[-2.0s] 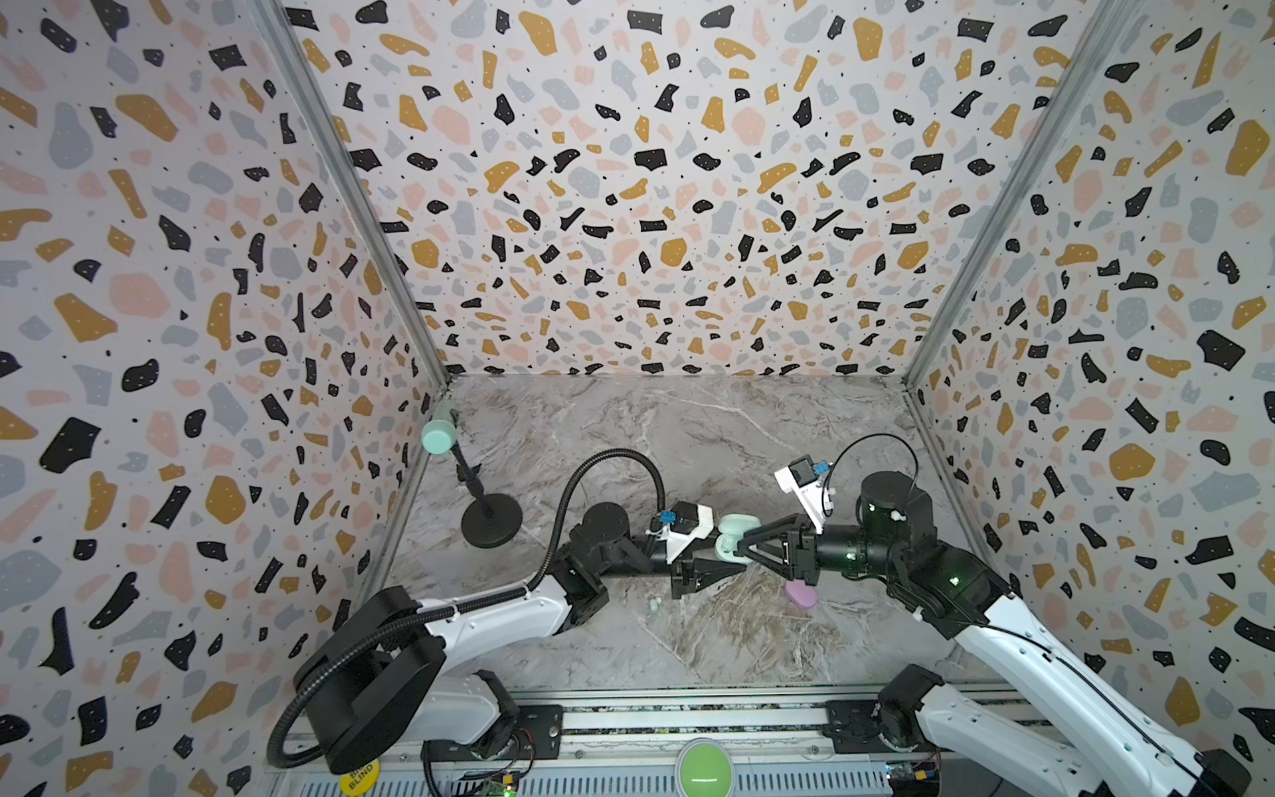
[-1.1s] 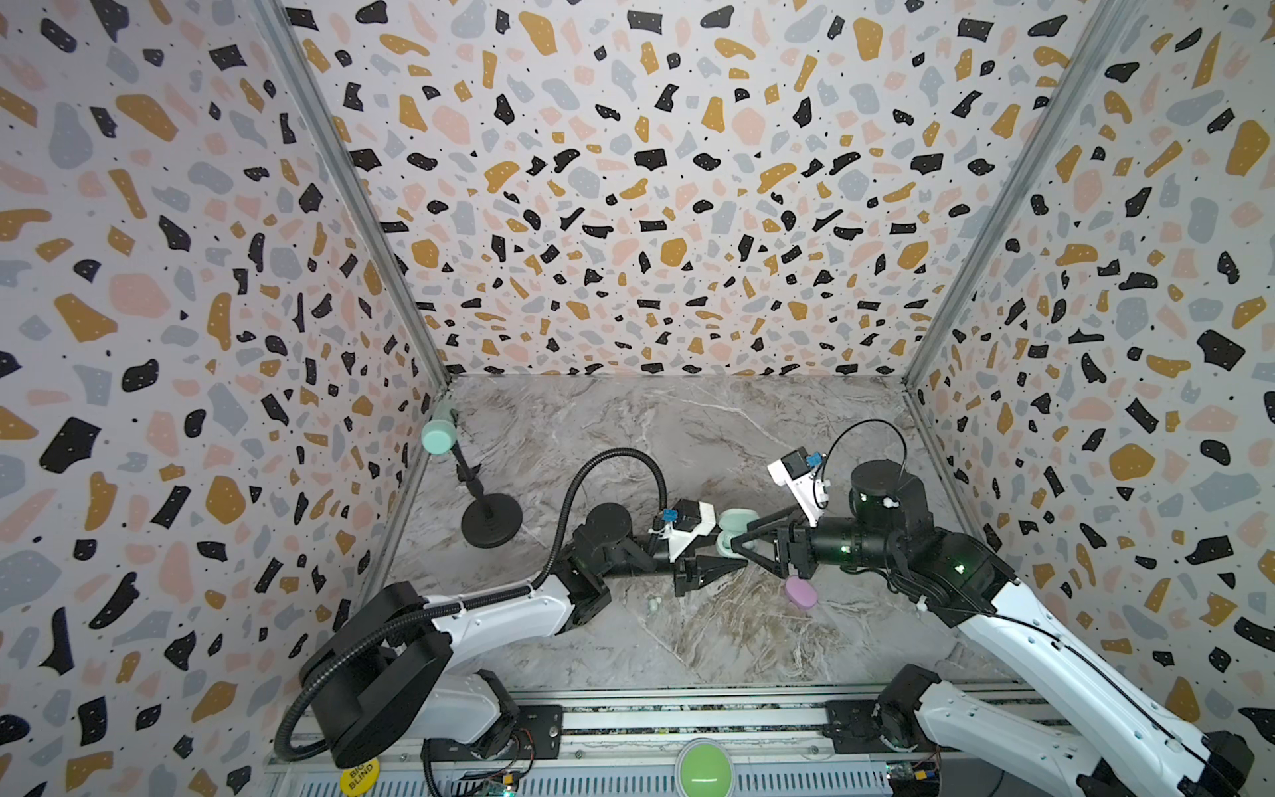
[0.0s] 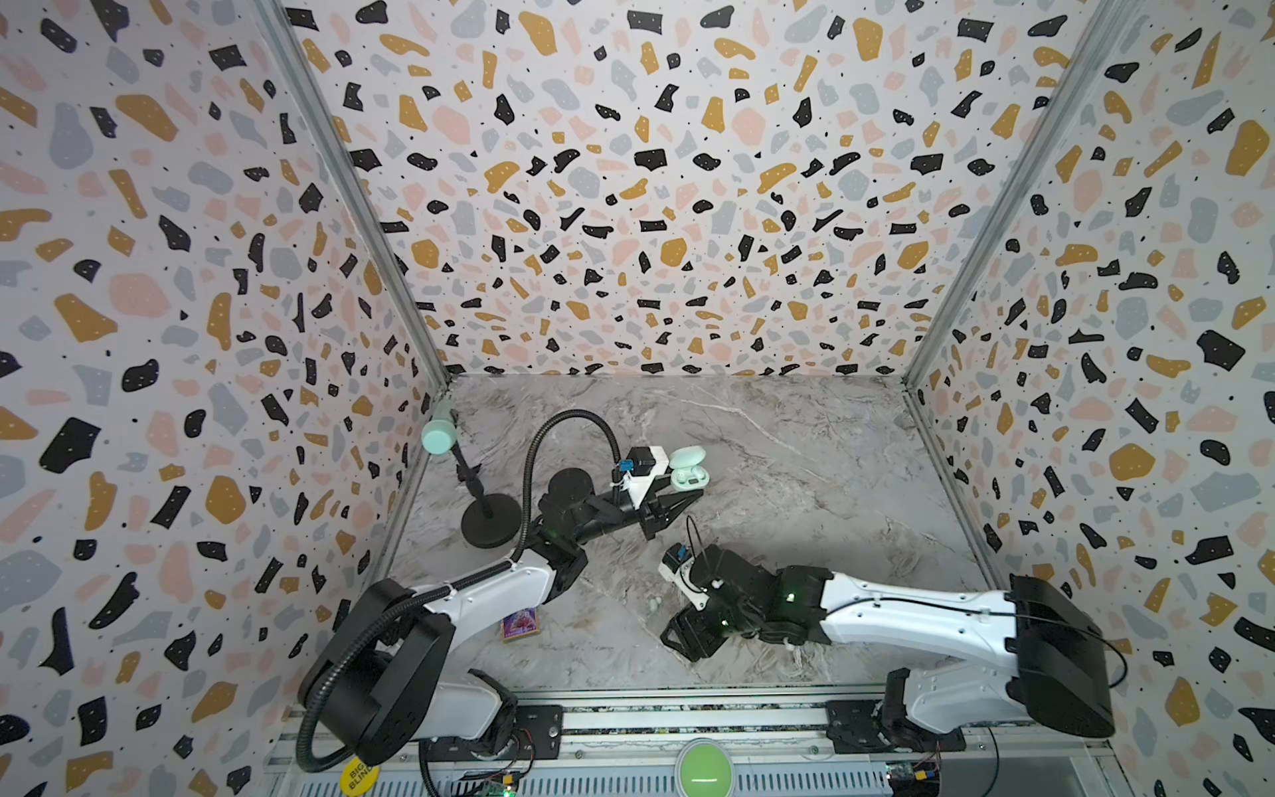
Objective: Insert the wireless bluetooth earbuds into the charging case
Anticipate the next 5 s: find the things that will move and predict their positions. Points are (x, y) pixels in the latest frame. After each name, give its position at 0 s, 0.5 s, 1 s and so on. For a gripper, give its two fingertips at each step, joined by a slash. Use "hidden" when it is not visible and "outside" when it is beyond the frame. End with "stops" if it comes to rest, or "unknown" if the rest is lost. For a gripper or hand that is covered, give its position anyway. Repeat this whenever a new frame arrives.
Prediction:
robot's right gripper: (663, 639)/(687, 618) (646, 635)/(670, 617) (649, 629)/(669, 617) (642, 616)/(660, 608) (635, 614)/(653, 605) (641, 605)/(660, 596) (633, 604)/(655, 590) (655, 597)/(675, 585) (679, 583)/(699, 572) (665, 598)/(688, 584) (671, 608)/(694, 593)

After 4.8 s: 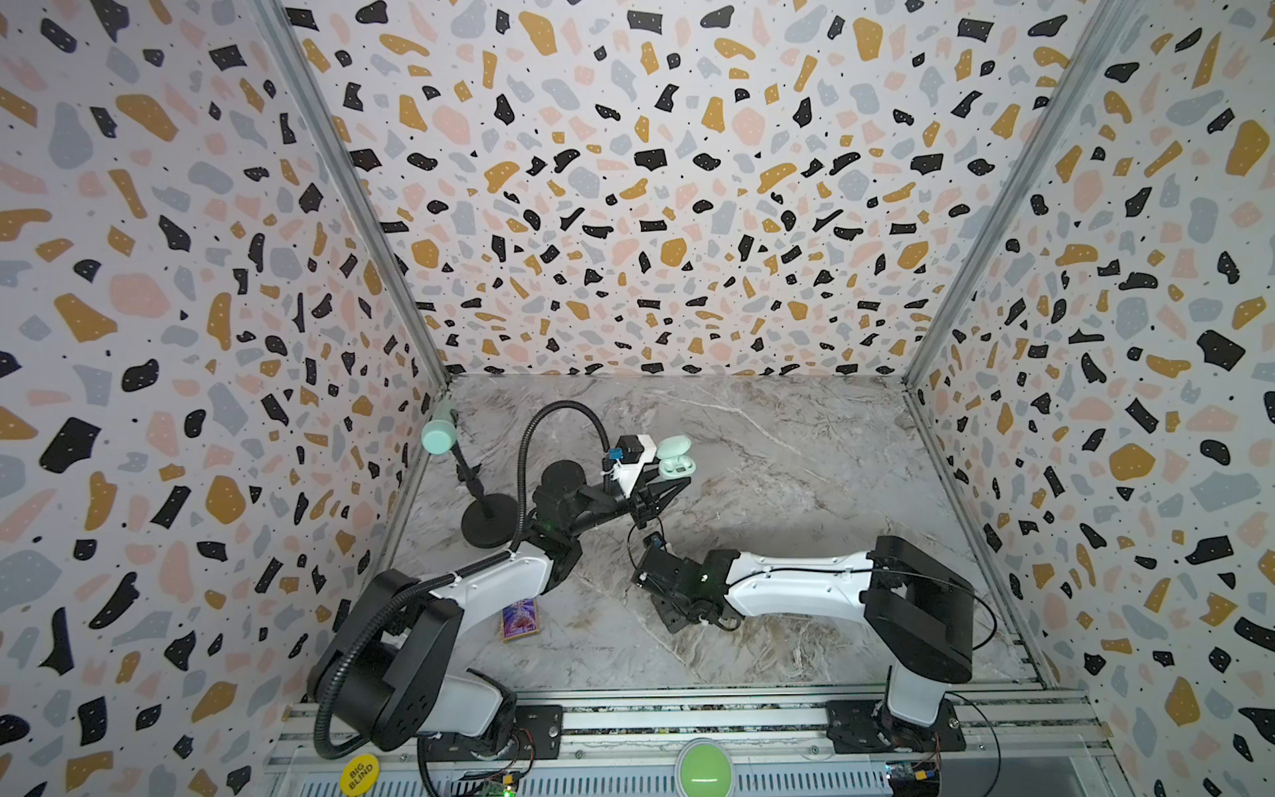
mint green charging case: (675, 456) (675, 458) (675, 458) (675, 458) (675, 458) (675, 457) (673, 454) (672, 454) (672, 455) (675, 463) (682, 483)
robot's left gripper: (679, 462)/(691, 481) (680, 463)/(691, 481) (680, 463)/(691, 481) (680, 464)/(691, 482) (680, 464)/(691, 482) (680, 463)/(691, 481) (679, 461)/(690, 479) (677, 460)/(688, 477) (676, 460)/(688, 477) (677, 465)/(688, 482) (688, 491)/(698, 510)
robot's right gripper: (665, 606)/(689, 591) (678, 600)/(702, 586) (686, 596)/(710, 582) (685, 590)/(709, 575) (682, 587)/(707, 573) (670, 586)/(689, 581) (668, 585)/(684, 581) (669, 587)/(680, 585) (674, 587)/(680, 585) (684, 568)/(691, 567) (708, 521)/(715, 520)

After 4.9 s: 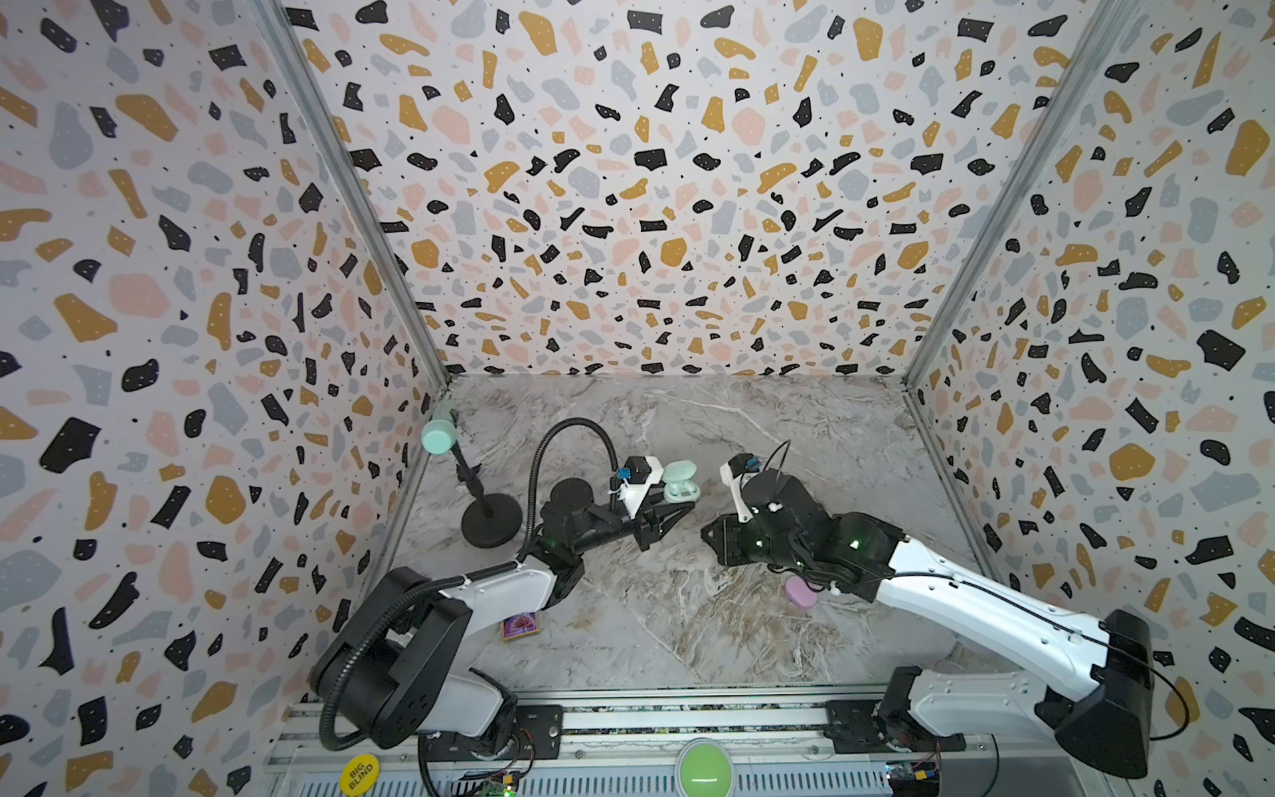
mint green charging case: (679, 480) (690, 491) (699, 500) (698, 500) (697, 500) (697, 501) (695, 502) (694, 505) (693, 511) (693, 512) hidden
robot's left gripper: (684, 487)/(694, 505) (703, 507)/(712, 528) stops
robot's right gripper: (703, 533)/(709, 532) (698, 499)/(703, 499) (689, 506)/(694, 505) (685, 505)/(689, 505) (683, 505)/(695, 504) (690, 503)/(706, 501) (694, 463)/(719, 462) (689, 477)/(709, 475) (692, 508)/(715, 505) (677, 518)/(709, 512) (678, 516)/(706, 510)

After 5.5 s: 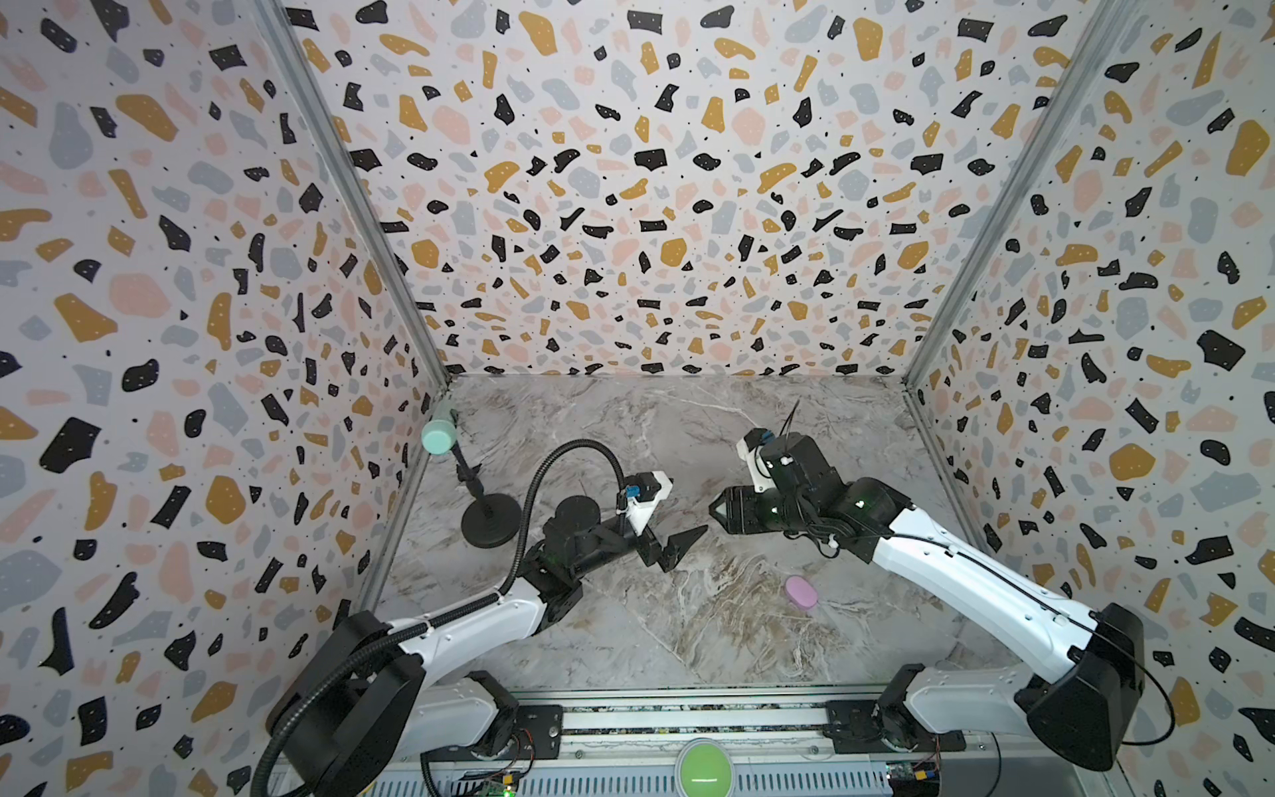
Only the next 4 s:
robot's left gripper: (673, 482)/(705, 527) (629, 497)/(672, 526) (617, 499)/(663, 523) (607, 496)/(655, 518) (545, 487)/(601, 493) (488, 510)/(545, 501) (472, 515)/(527, 503) stops
robot's right gripper: (710, 511)/(738, 509) (718, 547)/(746, 543) (711, 566)/(739, 558) (707, 563)/(744, 553) (751, 504)/(800, 498) (814, 514)/(866, 513) (820, 504)/(872, 502) (825, 494)/(876, 492) (826, 489)/(876, 488)

